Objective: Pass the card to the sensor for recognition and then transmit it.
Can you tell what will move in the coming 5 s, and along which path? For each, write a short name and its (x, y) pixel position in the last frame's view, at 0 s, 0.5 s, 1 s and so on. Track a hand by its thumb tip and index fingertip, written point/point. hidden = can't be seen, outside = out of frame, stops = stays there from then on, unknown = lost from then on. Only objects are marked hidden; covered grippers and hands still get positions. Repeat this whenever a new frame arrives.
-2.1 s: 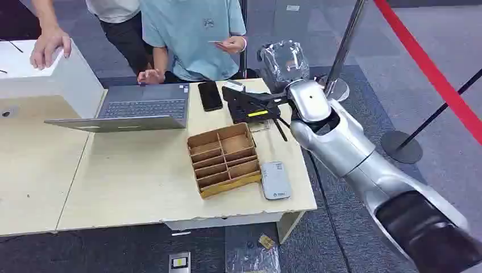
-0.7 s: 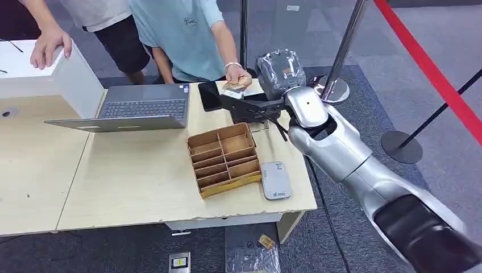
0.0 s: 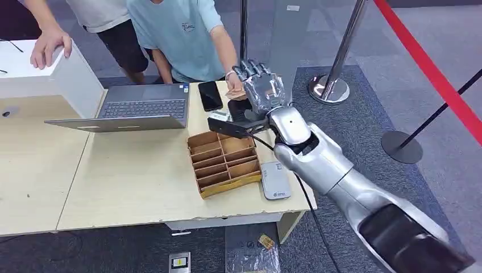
gold card: (235, 94) (229, 98) (234, 106) (239, 115) (251, 128) (262, 141) (269, 149) (274, 153) (273, 157) (272, 160) (270, 162)
robot hand: (247, 113)/(235, 69) (237, 112)/(228, 88) (240, 114)/(234, 96) (245, 119)/(242, 105) (255, 133)/(254, 119) (266, 147)/(266, 134) (274, 153)/(274, 141) (279, 157)/(279, 145) (278, 161)/(277, 149) (277, 163)/(275, 151) (276, 166)/(274, 154)
seated person's right hand (image side): (232, 89)/(230, 94) (227, 91)/(228, 98) (210, 66)/(207, 72) (197, 45)/(190, 51) outside outside outside outside outside outside outside

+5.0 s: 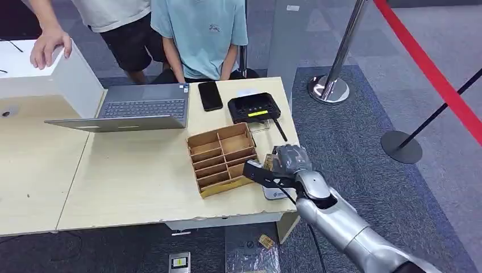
gold card: (270, 162) (270, 166) (269, 162) (268, 153) (266, 144) (264, 132) (259, 107) (250, 89) (251, 87) (254, 88) (253, 91)
robot hand: (276, 166)/(274, 154) (275, 169)/(274, 157) (274, 166)/(272, 154) (273, 157)/(271, 145) (271, 148)/(270, 136) (270, 136)/(268, 123) (266, 110)/(264, 97) (257, 92)/(255, 78) (257, 90)/(255, 76) (259, 90)/(256, 77) (260, 92)/(251, 67)
seated person's right hand (image side): outside outside outside outside outside outside outside (211, 76)/(208, 79) (225, 61)/(217, 66) (240, 84)/(242, 89) (241, 88)/(243, 96)
standing person's hand: (67, 56)/(48, 65) (67, 56)/(49, 64) (85, 48)/(75, 55) (111, 35)/(112, 44) outside outside outside outside outside outside outside

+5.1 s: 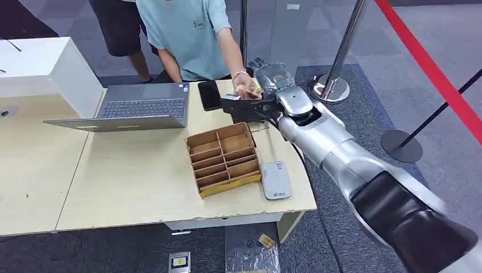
gold card: (253, 92) (213, 50) (211, 65) (209, 74) (209, 60) (229, 82) (244, 146) (245, 151) hidden hidden hidden
robot hand: (261, 92)/(250, 64) (251, 95)/(242, 64) (240, 100)/(230, 68) (232, 105)/(218, 71) (230, 108)/(209, 72) (231, 106)/(214, 75) (231, 104)/(219, 76) (234, 112)/(224, 88) (235, 117)/(226, 95) (234, 121)/(226, 102) (227, 132)/(220, 117)
seated person's right hand (image side): (240, 88)/(242, 97) (218, 54)/(212, 58) (218, 65)/(213, 69) (216, 71)/(212, 75) (209, 58)/(205, 63) (229, 72)/(230, 79) (246, 141)/(243, 148) (248, 147)/(248, 157) (268, 138)/(271, 147) (257, 96)/(258, 103) (213, 63)/(208, 68)
seated person's left hand (image side): outside (167, 72)/(157, 76) (166, 77)/(155, 84) (165, 80)/(153, 89) (164, 80)/(151, 87) (162, 80)/(149, 85) (160, 81)/(147, 85) (160, 81)/(146, 85) (160, 81)/(145, 85) (162, 78)/(150, 80) (178, 76)/(170, 77)

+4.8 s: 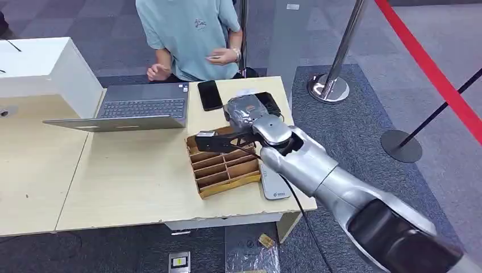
wooden compartment organizer: (224, 160) (224, 160) (224, 160) (224, 160) (224, 160) (224, 160) (226, 170) (224, 167) stops
robot hand: (232, 124)/(225, 109) (219, 143)/(212, 129) (228, 160)/(222, 147) (237, 161)/(229, 147) (243, 162)/(234, 148) (244, 166)/(238, 154) (245, 167)/(241, 156) (244, 155)/(239, 144) (234, 129)/(228, 114) (229, 105)/(223, 90) (229, 94)/(222, 78)
seated person's right hand (image side): (213, 52)/(207, 60) (213, 78)/(209, 81) outside outside outside outside outside outside outside (216, 45)/(209, 50) (223, 68)/(220, 75)
seated person's left hand (image side): (166, 74)/(156, 73) (197, 80)/(191, 83) outside outside outside outside outside outside outside outside outside

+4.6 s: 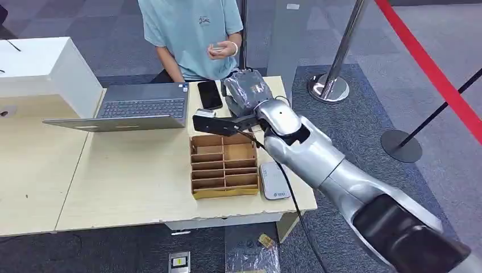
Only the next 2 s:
robot hand: (229, 100)/(223, 86) (229, 93)/(222, 77) (231, 94)/(218, 66) (239, 97)/(222, 53) (256, 83)/(243, 40)
seated person's right hand (image side): (216, 45)/(209, 50) (225, 74)/(223, 81) (231, 88)/(233, 97) (227, 81)/(227, 89) (212, 73)/(205, 77)

